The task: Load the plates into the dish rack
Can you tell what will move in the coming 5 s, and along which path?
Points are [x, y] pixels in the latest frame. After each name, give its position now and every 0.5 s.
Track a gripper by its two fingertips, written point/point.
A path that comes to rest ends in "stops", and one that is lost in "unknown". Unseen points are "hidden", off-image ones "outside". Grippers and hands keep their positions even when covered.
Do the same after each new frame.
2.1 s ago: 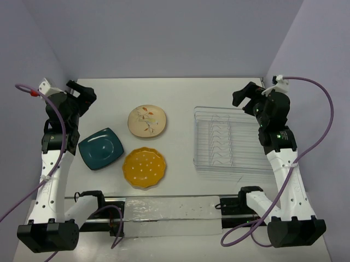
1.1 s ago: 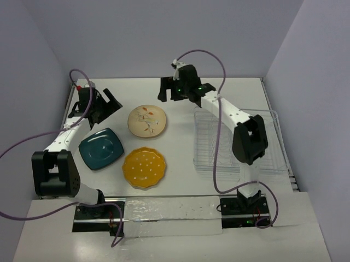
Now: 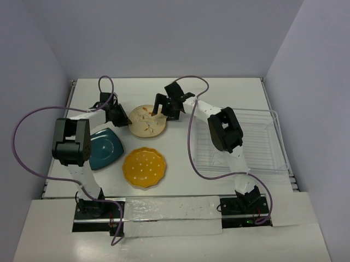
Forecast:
beige floral plate: [147, 121] [147, 119] [148, 114] [157, 108] [200, 102] [229, 106] [228, 113] [224, 124] [222, 123] stops
robot's left gripper: [130, 124]/[131, 123] [131, 122]/[132, 122] [129, 122]/[132, 120] [120, 107]/[134, 99] [100, 113]/[115, 103] [91, 121]/[106, 108] [90, 127]/[106, 114] [90, 129]/[105, 116] [91, 130]/[106, 117] [92, 130]/[107, 117] [96, 143]/[110, 129]
robot's right gripper: [152, 115]/[167, 120] [157, 119]/[163, 121] [161, 115]/[161, 115] [166, 96]/[166, 96] [224, 70]/[224, 70] [236, 95]/[236, 95] [232, 101]/[232, 101] [225, 111]/[225, 111] [222, 117]/[222, 100] [223, 113]/[224, 94] [199, 101]/[206, 77]

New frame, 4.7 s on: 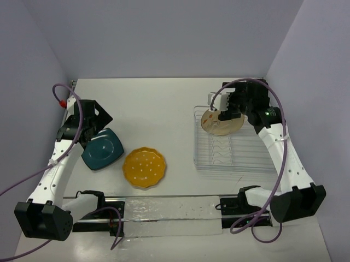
yellow polka-dot plate: [144, 167] [144, 167] [144, 167] [145, 167] [143, 162] [143, 156] [146, 152] [144, 146] [148, 131] [188, 113] [219, 117]
robot's left gripper: [92, 131]/[107, 118] [100, 153]/[113, 139] [117, 169]/[128, 157] [122, 176]/[128, 169] [129, 172]/[129, 172] [128, 168]/[128, 168] [133, 164]/[133, 164] [129, 160]/[129, 160] [124, 152]/[135, 139] [113, 143]/[125, 129] [95, 141]/[105, 125]
robot's right gripper: [226, 106]/[229, 85] [171, 95]/[179, 73] [151, 121]/[166, 114] [153, 140]/[168, 137] [155, 150]/[170, 148] [153, 152]/[168, 154] [152, 151]/[167, 158] [149, 147]/[152, 149] [151, 132]/[154, 133] [204, 106]/[208, 101] [226, 120]/[226, 114]

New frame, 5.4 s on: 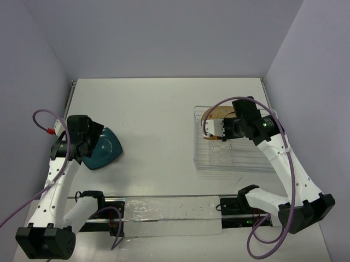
robot's left gripper: [92, 146]/[100, 128] [92, 148]/[100, 129] [92, 149]/[101, 131] [93, 150]/[101, 132] [82, 157]/[88, 138] [73, 162]/[76, 143] [78, 163]/[81, 145] [80, 162]/[84, 145] [79, 158]/[83, 141] [78, 153]/[82, 137] [77, 151]/[82, 135]
robot's right gripper: [228, 131]/[227, 125] [225, 128]/[225, 123] [220, 133]/[220, 128] [220, 134]/[221, 115] [211, 103]/[219, 81] [152, 92]/[163, 82] [121, 129]/[133, 130] [110, 139]/[122, 141] [107, 141]/[119, 144] [106, 146]/[115, 150] [114, 148]/[114, 148]

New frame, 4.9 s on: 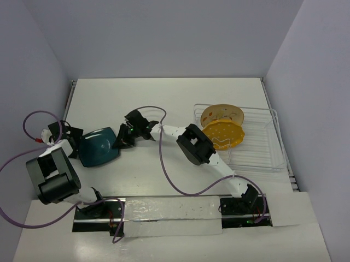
teal square plate: [98, 147] [111, 128] [131, 91] [188, 83] [212, 122] [220, 137] [223, 134] [222, 133] [223, 140] [224, 145] [222, 147]
robot's left gripper: [77, 151]/[82, 135] [83, 151]/[87, 134] [59, 122]/[64, 103] [63, 133]/[69, 114] [57, 134]/[62, 114] [51, 135]/[56, 115] [52, 138]/[56, 118] [52, 140]/[57, 119] [54, 142]/[60, 122] [56, 144]/[61, 125] [56, 143]/[62, 123]
robot's right gripper: [113, 149]/[115, 150] [118, 140]/[119, 140] [147, 92]/[148, 91] [207, 75]/[207, 74] [227, 117]/[227, 116] [230, 125]/[230, 124] [232, 126]/[232, 125] [232, 125]/[232, 124] [233, 131]/[234, 131] [233, 137]/[233, 136] [229, 140]/[229, 137]

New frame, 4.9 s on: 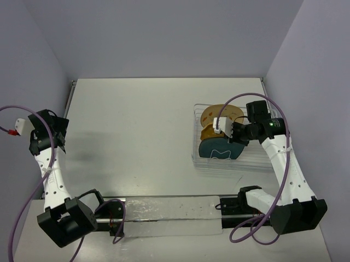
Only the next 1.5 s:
robot's left gripper: [56, 143]/[62, 124] [57, 143]/[64, 123] [56, 140]/[63, 121] [81, 127]/[92, 111]
robot's right gripper: [230, 140]/[230, 139] [227, 140]/[230, 119] [234, 86]/[253, 66] [242, 87]/[262, 94]

